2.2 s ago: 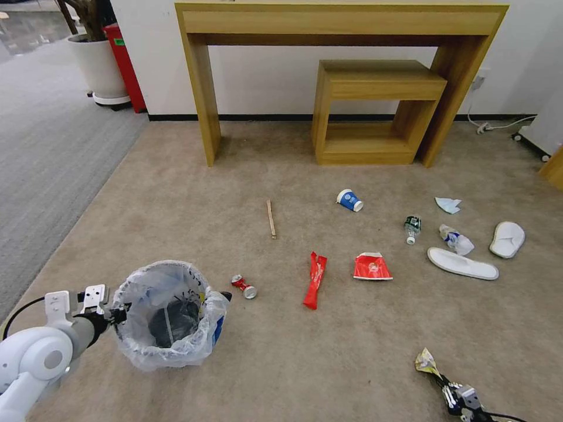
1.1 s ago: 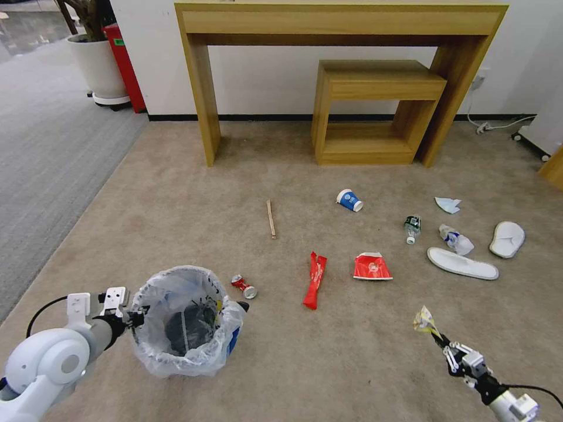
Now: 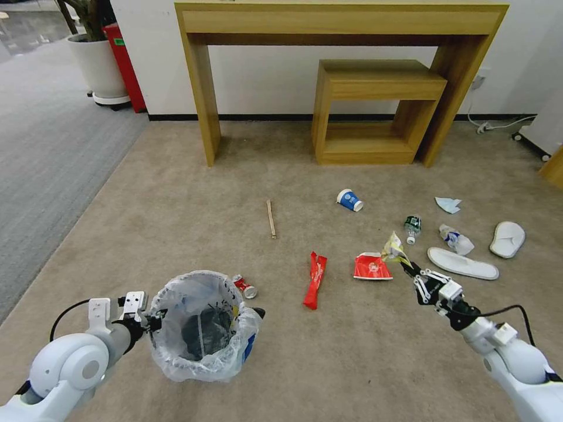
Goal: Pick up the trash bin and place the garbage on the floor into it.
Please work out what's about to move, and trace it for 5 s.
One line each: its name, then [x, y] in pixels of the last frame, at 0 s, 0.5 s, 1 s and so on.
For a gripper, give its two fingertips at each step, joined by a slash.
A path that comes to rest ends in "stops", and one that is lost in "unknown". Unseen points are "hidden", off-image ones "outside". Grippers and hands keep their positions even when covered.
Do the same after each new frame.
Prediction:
trash bin with white plastic liner: [205, 325] [208, 327] [213, 327] [215, 325] [216, 324] [216, 322] stops
crumpled yellow wrapper: [394, 250] [364, 236] [322, 231] [289, 232] [259, 244] [237, 262] [215, 275] [202, 286] [193, 296] [192, 309] hidden
robot's left gripper: [166, 312]/[166, 312] [169, 313]/[169, 313] [174, 314]/[174, 314] [175, 312]/[175, 312] [178, 313]/[178, 313] [178, 311]/[179, 311] [178, 310]/[178, 310] stops
robot's right gripper: [399, 259]/[398, 259] [370, 246]/[370, 246] [334, 241]/[334, 241] [298, 239]/[298, 239] [269, 250]/[269, 250] [247, 268]/[247, 268] [225, 280]/[224, 281] [206, 293]/[206, 293] [202, 302]/[202, 302] [205, 308]/[204, 312] [207, 296]/[198, 329]

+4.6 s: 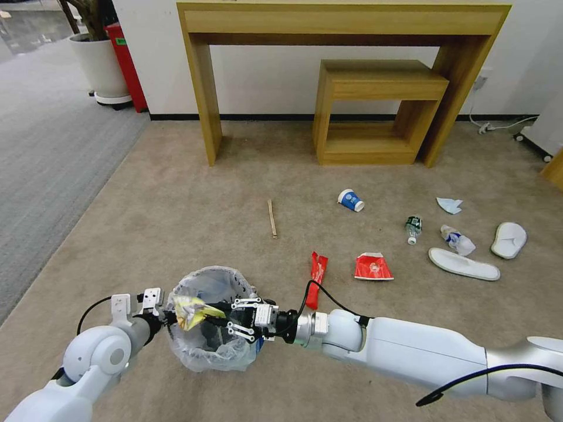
trash bin with white plastic liner: [216, 318] [217, 318] [218, 318] [219, 318] [213, 317] [204, 315] [196, 312] [191, 307] [187, 303] [187, 307] [185, 310]
crumpled yellow wrapper: [193, 312] hidden hidden [238, 328] [231, 328] [221, 327] [214, 324] [209, 318] [206, 314] [206, 317] [204, 319]
robot's left gripper: [181, 308]/[181, 308] [182, 308]/[182, 308] [183, 309]/[183, 309] [183, 309]/[183, 309] [177, 311]/[177, 311] [166, 308]/[166, 308] [158, 300]/[158, 300] [152, 296]/[152, 296] [148, 293]/[148, 293] [147, 297]/[148, 297] [145, 299]/[146, 299]
robot's right gripper: [206, 308]/[203, 318] [207, 293]/[197, 331] [197, 269]/[181, 321] [189, 220]/[166, 271] [245, 186]/[218, 226] [317, 175]/[286, 204] [406, 183]/[368, 199] [464, 195]/[420, 204] [492, 211]/[446, 216] [482, 235]/[437, 240] [479, 239]/[435, 243]

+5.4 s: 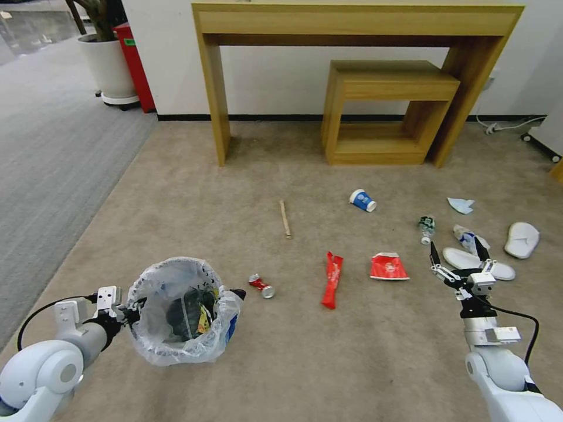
long red cutlery wrapper: [333, 280] [347, 280] [360, 280] [365, 280] [369, 280] [372, 284] [377, 299] [381, 312] [385, 325] [389, 338] [393, 349]
robot's right gripper: [476, 239]/[432, 244] [476, 239]/[433, 244] [473, 239]/[432, 243] [473, 241]/[432, 246] [473, 242]/[431, 248] [469, 243]/[428, 250] [467, 244]/[426, 250] stops

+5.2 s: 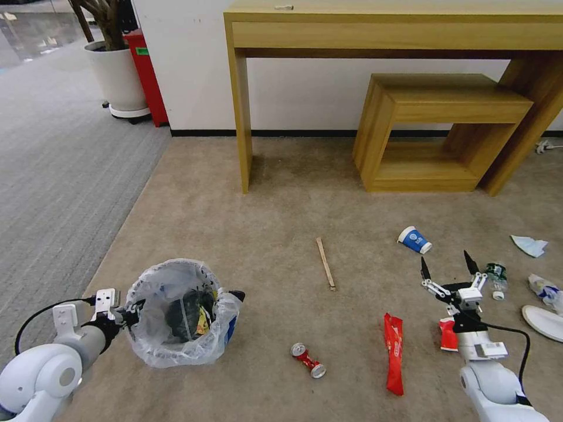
robot's right gripper: [465, 251]/[423, 257] [464, 271]/[426, 284] [446, 299]/[414, 319] [426, 332]/[399, 355] [409, 350]/[385, 375] [400, 359]/[380, 386] [395, 363]/[375, 388] [409, 361]/[387, 384] [419, 362]/[395, 383] [420, 368]/[397, 386] [416, 370]/[393, 387]

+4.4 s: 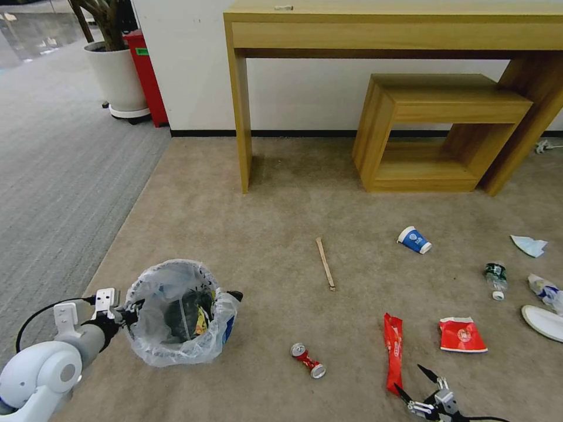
long red cutlery wrapper: [394, 353] [391, 353] [393, 353] [393, 353] [392, 353] [391, 353] [388, 350] [381, 348] [381, 349] [386, 345] [388, 342]
robot's right gripper: [419, 367]/[396, 385] [418, 370]/[395, 387] [407, 366]/[385, 385] [412, 373]/[390, 390] [408, 370]/[386, 386] [404, 370]/[387, 382] [400, 373]/[391, 379] [399, 374]/[396, 375] [400, 374]/[399, 374] [405, 368]/[405, 368] [406, 365]/[406, 365]

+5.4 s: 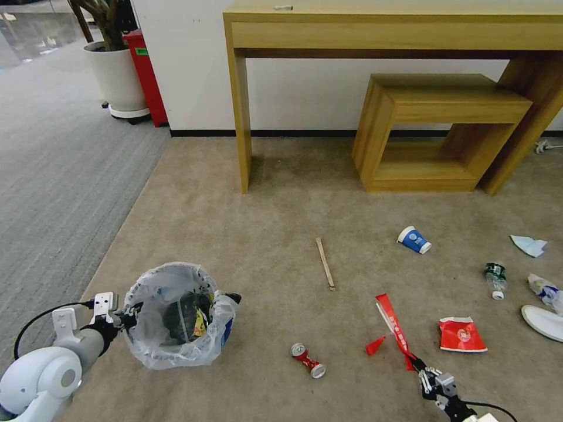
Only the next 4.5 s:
trash bin with white plastic liner: [180, 315] [186, 315] [188, 316] [190, 319] [194, 320] [199, 319] [204, 318] stops
crumpled yellow wrapper: [200, 324] [204, 324] [207, 326] [208, 328] [211, 329] [217, 329] [222, 327] [224, 327] stops
long red cutlery wrapper: [391, 332] [393, 294] [390, 276] [382, 256] [369, 239] [345, 217] [317, 210] [291, 209] [265, 208] [239, 207]
robot's left gripper: [142, 305]/[142, 305] [147, 304]/[147, 304] [150, 306]/[150, 306] [152, 308]/[152, 308] [155, 308]/[155, 308] [163, 308]/[163, 308] [167, 309]/[167, 309] [170, 310]/[170, 310] stops
robot's right gripper: [409, 355]/[409, 355] [408, 321]/[408, 321] [405, 302]/[405, 302] [396, 285]/[396, 285] [383, 267]/[383, 268] [362, 245]/[362, 245] [336, 241]/[336, 241] [312, 242]/[312, 242] [292, 238]/[292, 238] [272, 238]/[272, 238]

